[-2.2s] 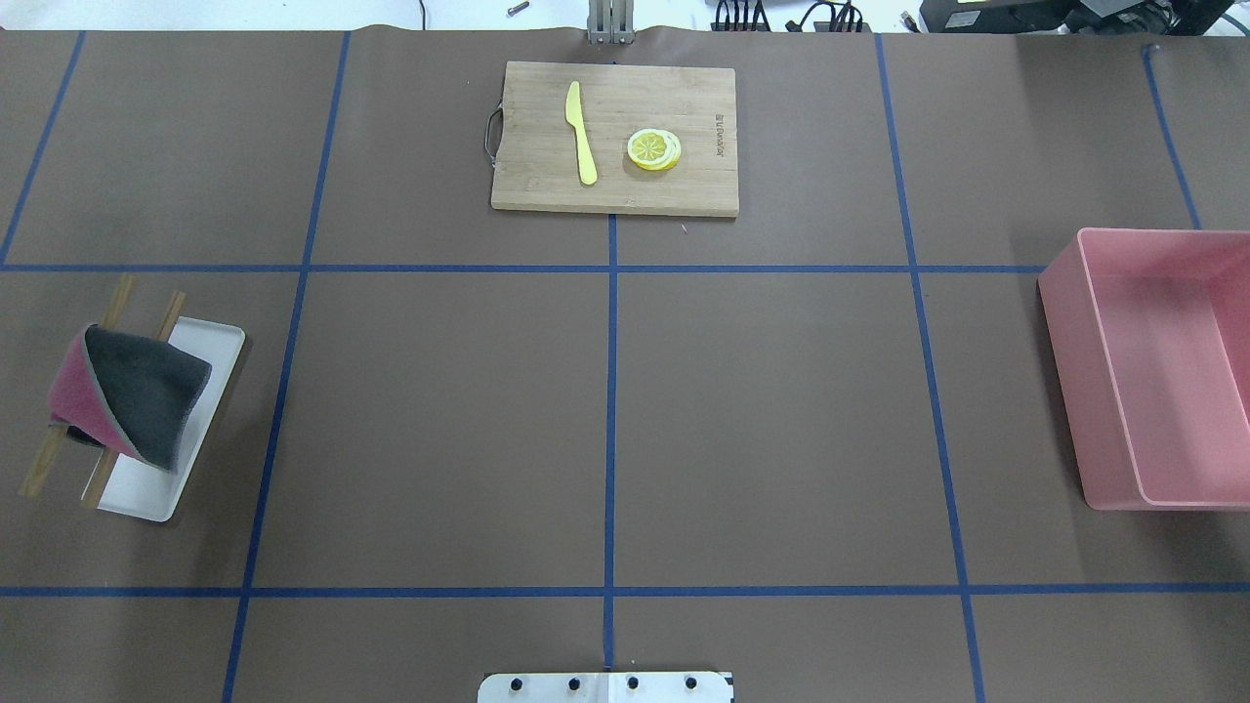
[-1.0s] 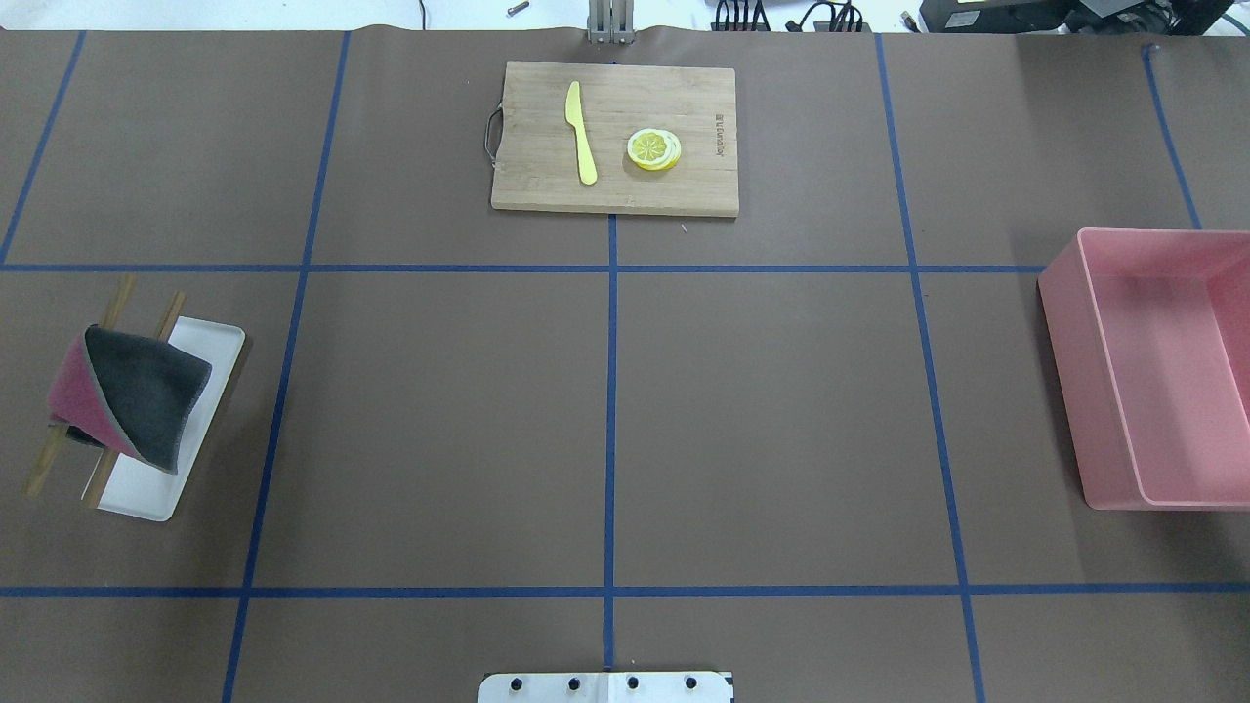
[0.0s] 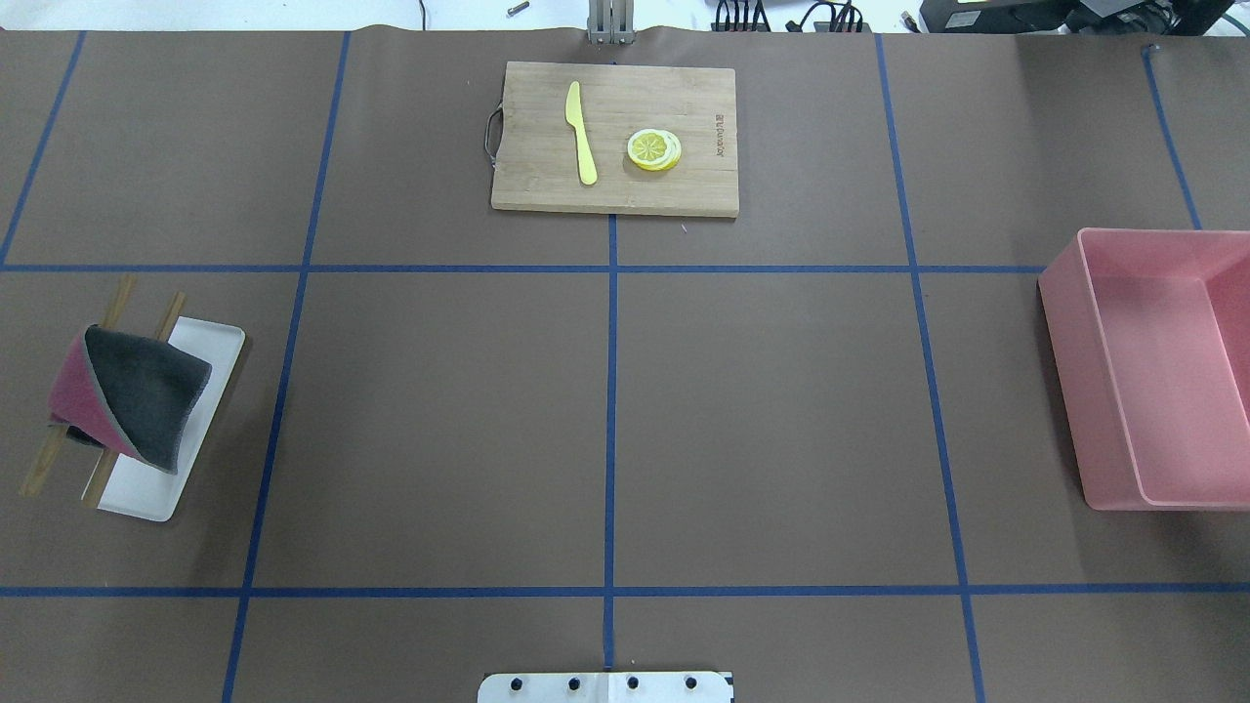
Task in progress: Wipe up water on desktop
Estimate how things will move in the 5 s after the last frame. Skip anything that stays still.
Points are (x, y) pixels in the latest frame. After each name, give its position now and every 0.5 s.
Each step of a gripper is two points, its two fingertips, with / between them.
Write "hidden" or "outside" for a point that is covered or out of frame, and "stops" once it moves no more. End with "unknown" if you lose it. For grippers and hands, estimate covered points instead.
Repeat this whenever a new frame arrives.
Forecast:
pink and grey cloth: (129, 394) (129, 394) (128, 389) (126, 379) (138, 356) (222, 259) (355, 213) (494, 234) (597, 284) (624, 303) (706, 296)
robot's left gripper: outside (31, 292)/(93, 301) (58, 347)/(103, 355) (85, 350)/(92, 351) (84, 324)/(88, 325) (162, 230)/(165, 229) (304, 165)/(306, 162) (460, 187)/(462, 183) (564, 245)/(567, 241) (576, 271)/(582, 263) (411, 250)/(470, 202)
robot's right gripper: outside (1211, 296)/outside (1200, 296)/outside (1199, 295)/outside (1187, 287)/outside (1069, 255)/(1149, 242) (803, 272)/(878, 238) (634, 322)/(713, 274) (601, 319)/(676, 275) (647, 294)/(659, 288) (716, 258)/(718, 257)

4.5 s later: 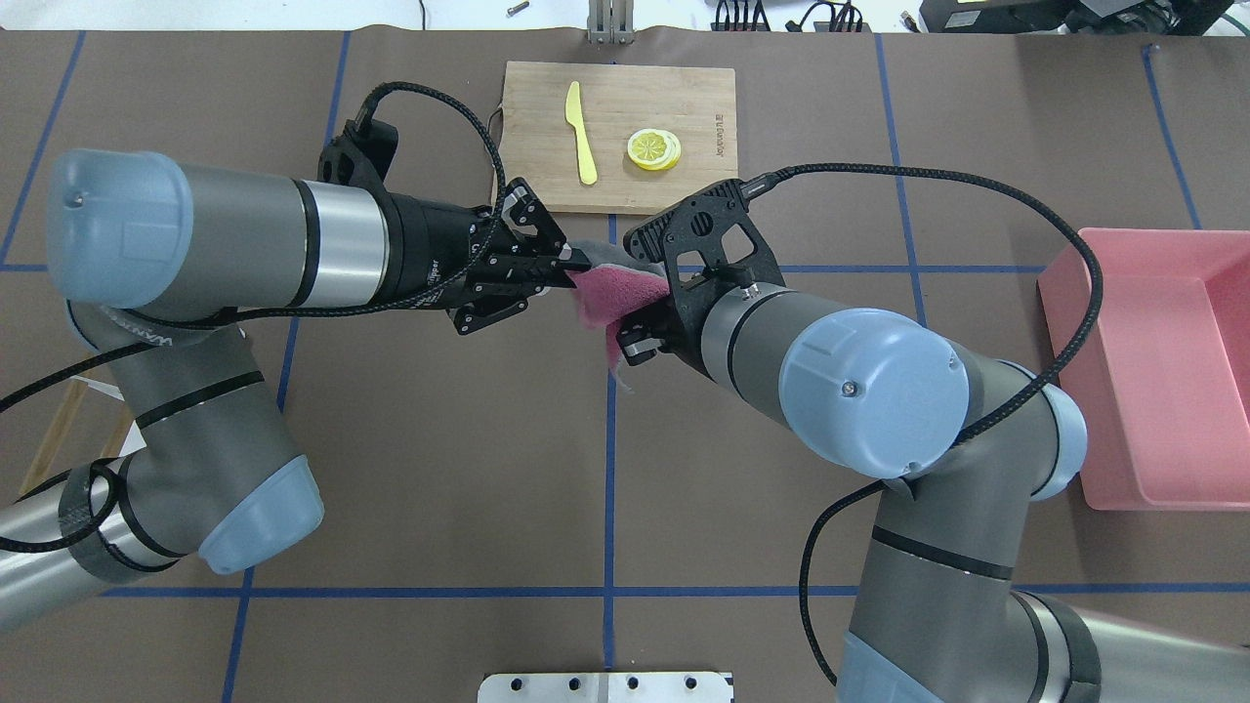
pink and grey cloth: (625, 303) (711, 296) (797, 294) (858, 353) (866, 393) (763, 393) (651, 392) (812, 415) (842, 417) (658, 401) (677, 363)
robot's left gripper: (572, 273)/(580, 262) (395, 245)/(458, 196) (80, 163)/(157, 160) outside outside outside outside stops
robot's right gripper: (650, 292)/(660, 287) (721, 255)/(724, 254) (820, 262)/(823, 261) (897, 329)/(899, 328) (892, 364)/(894, 363) (713, 353)/(715, 353) (680, 375)/(682, 374) (927, 400)/(929, 399) (903, 393)/(905, 392) (663, 387)/(665, 387) (712, 333)/(715, 332)

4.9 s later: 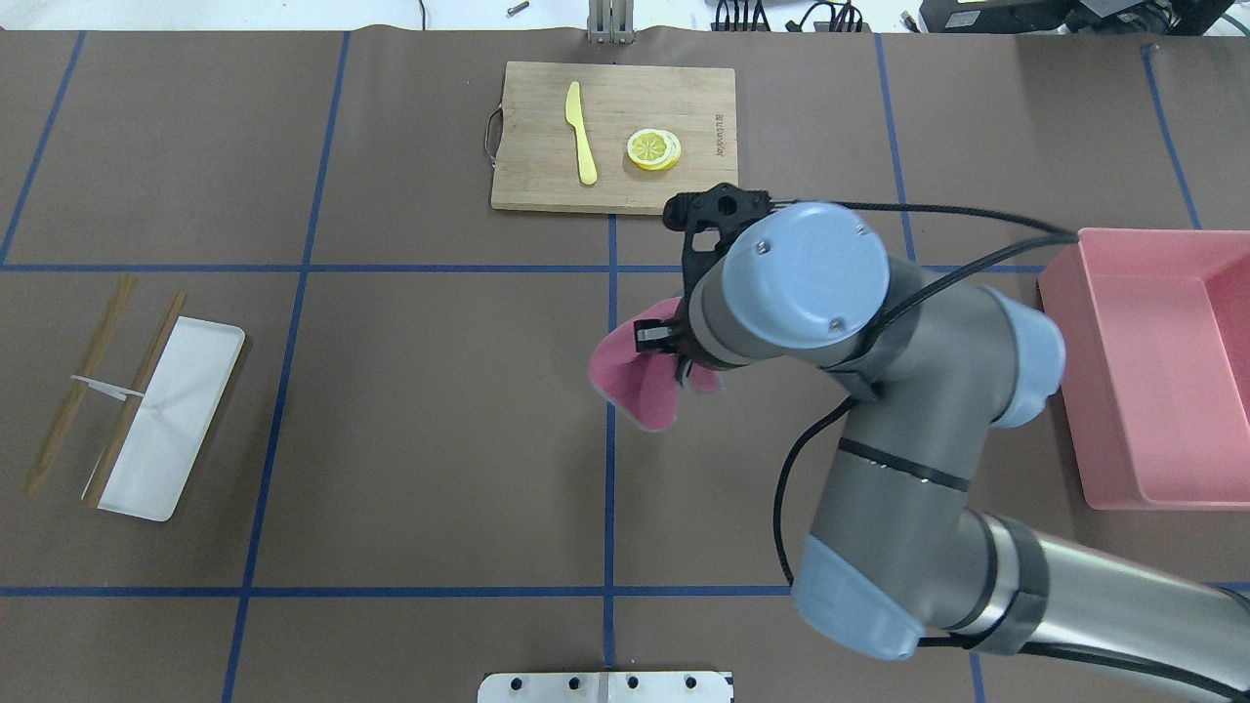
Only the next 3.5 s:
pink and grey cloth: (650, 363) (877, 358) (1104, 354) (1195, 371) (1178, 392) stops
robot's right gripper: (688, 342)/(690, 342) (977, 253)/(980, 252) outside outside outside outside stops

